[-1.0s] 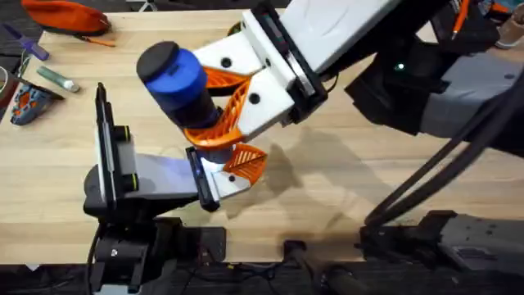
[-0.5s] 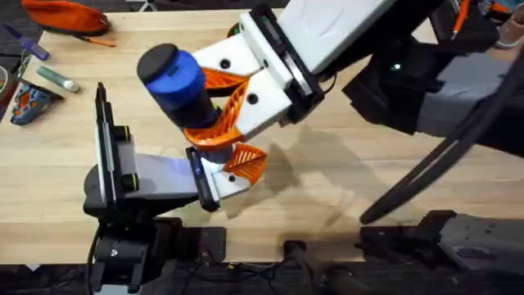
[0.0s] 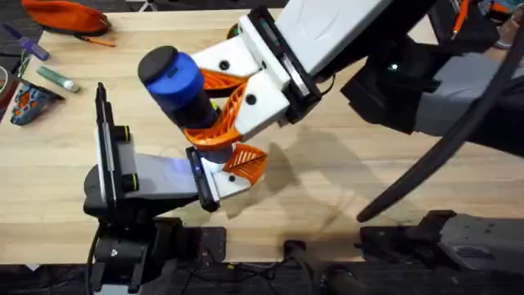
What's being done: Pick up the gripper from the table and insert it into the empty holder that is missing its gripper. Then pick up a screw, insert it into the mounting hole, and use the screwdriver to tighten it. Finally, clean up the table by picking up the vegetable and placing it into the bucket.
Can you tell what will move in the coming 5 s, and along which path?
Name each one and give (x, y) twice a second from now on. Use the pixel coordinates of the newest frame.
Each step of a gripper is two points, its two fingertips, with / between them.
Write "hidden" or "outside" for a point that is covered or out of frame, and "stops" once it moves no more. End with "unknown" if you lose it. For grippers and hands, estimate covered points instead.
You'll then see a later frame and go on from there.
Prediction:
blue electric screwdriver: (186, 105) (187, 103) (189, 101) (190, 101) (183, 73) (190, 50) (254, 44) (310, 44) (327, 67) (344, 89) (350, 96)
right gripper: (183, 130)/(178, 90) (185, 128)/(180, 88) (186, 126)/(181, 87) (187, 125)/(182, 86) (175, 88)/(171, 46) (177, 56)/(175, 13) (233, 42)/(241, 11) (282, 37)/(296, 16) (304, 67)/(312, 47) (325, 98)/(328, 78) (334, 118)/(332, 88)

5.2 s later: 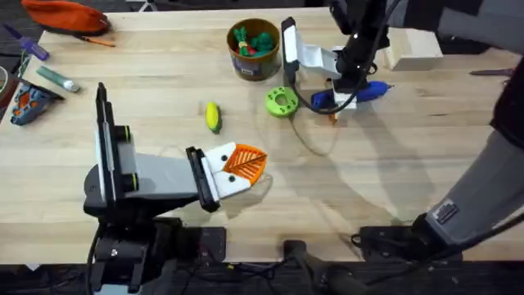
yellow and green toy corn: (213, 116) (213, 116) (213, 116) (213, 116) (213, 116) (213, 116) (213, 116) (211, 116) (208, 116) (218, 14) (248, 26)
left gripper: (266, 154)/(267, 157) (257, 134)/(277, 181) (230, 118)/(261, 156) (203, 102)/(245, 131) (182, 94)/(228, 111) (172, 95)/(217, 99) (189, 115)/(227, 110) (197, 126)/(224, 122) (201, 120)/(215, 120) (210, 11)/(225, 13) (242, 24)/(255, 25)
right gripper: (333, 124)/(330, 85) (328, 80)/(329, 72) (350, 61)/(350, 50) (373, 42)/(371, 27) (381, 53)/(379, 40) (380, 79)/(380, 70) stops

